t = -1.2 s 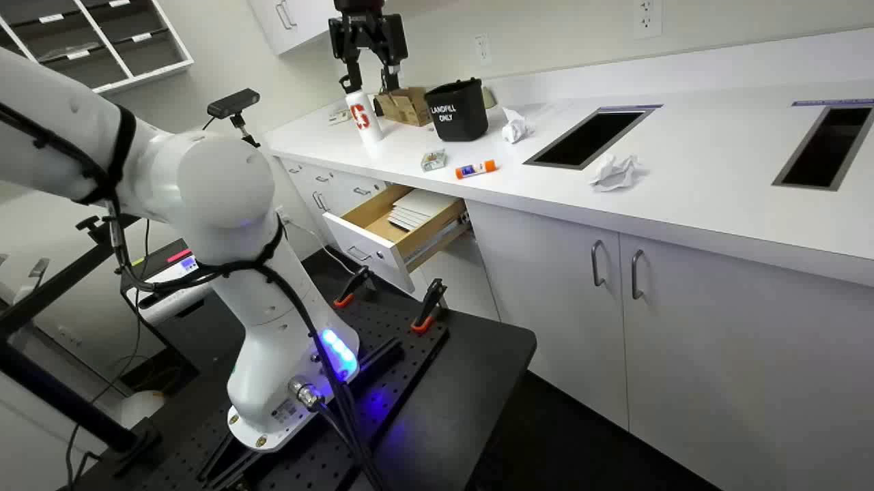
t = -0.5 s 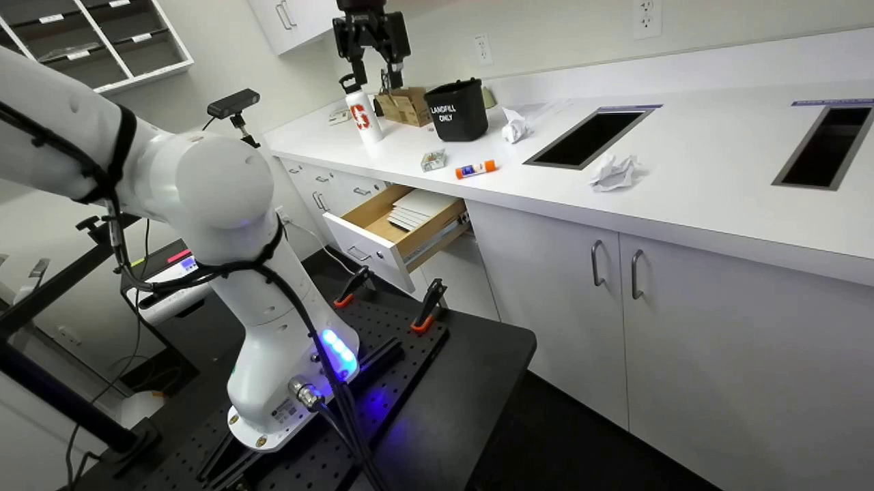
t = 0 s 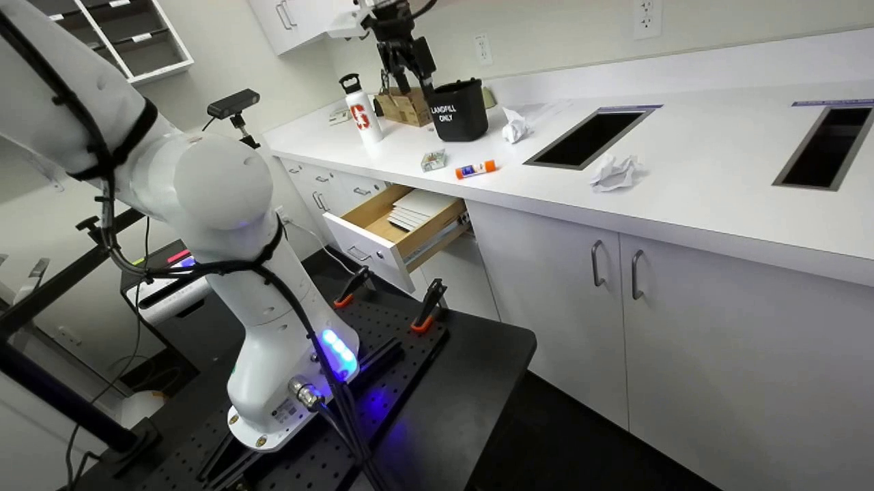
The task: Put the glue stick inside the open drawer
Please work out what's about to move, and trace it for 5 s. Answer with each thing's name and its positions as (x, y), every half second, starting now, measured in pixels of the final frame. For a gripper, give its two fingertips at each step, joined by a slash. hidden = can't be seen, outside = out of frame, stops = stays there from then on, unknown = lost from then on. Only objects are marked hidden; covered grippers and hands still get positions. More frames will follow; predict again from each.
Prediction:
orange and white glue stick: (475, 169) (475, 169) (475, 169) (475, 169) (475, 169) (475, 169) (475, 169) (475, 169) (464, 168) (430, 172) (402, 179)
gripper: (430, 97)/(408, 93) (463, 119)/(447, 113) (474, 144)/(467, 135) (474, 146)/(467, 138) (470, 154)/(464, 146) (477, 163)/(472, 154) (482, 171)/(478, 161) (488, 172)/(485, 167) (480, 168)/(478, 165) (443, 170)/(439, 169) (410, 179)/(404, 179)

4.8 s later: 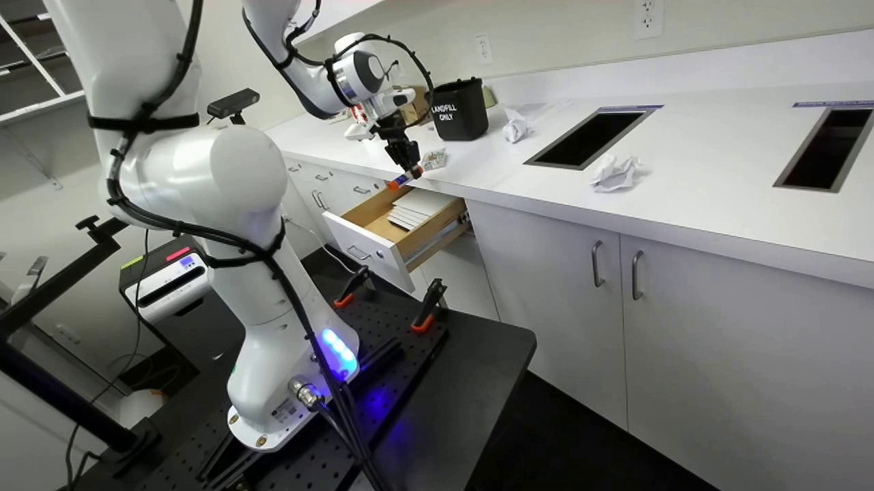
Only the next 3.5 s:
orange and white glue stick: (404, 179) (398, 180) (393, 193) (391, 206) (391, 219) (387, 225) (380, 223) (376, 222)
gripper: (419, 177)/(414, 177) (410, 178)/(404, 178) (406, 187)/(400, 186) (397, 205)/(390, 205) (396, 219)/(389, 218) (398, 216)/(382, 215) (385, 192)/(363, 193) (373, 177)/(351, 180)

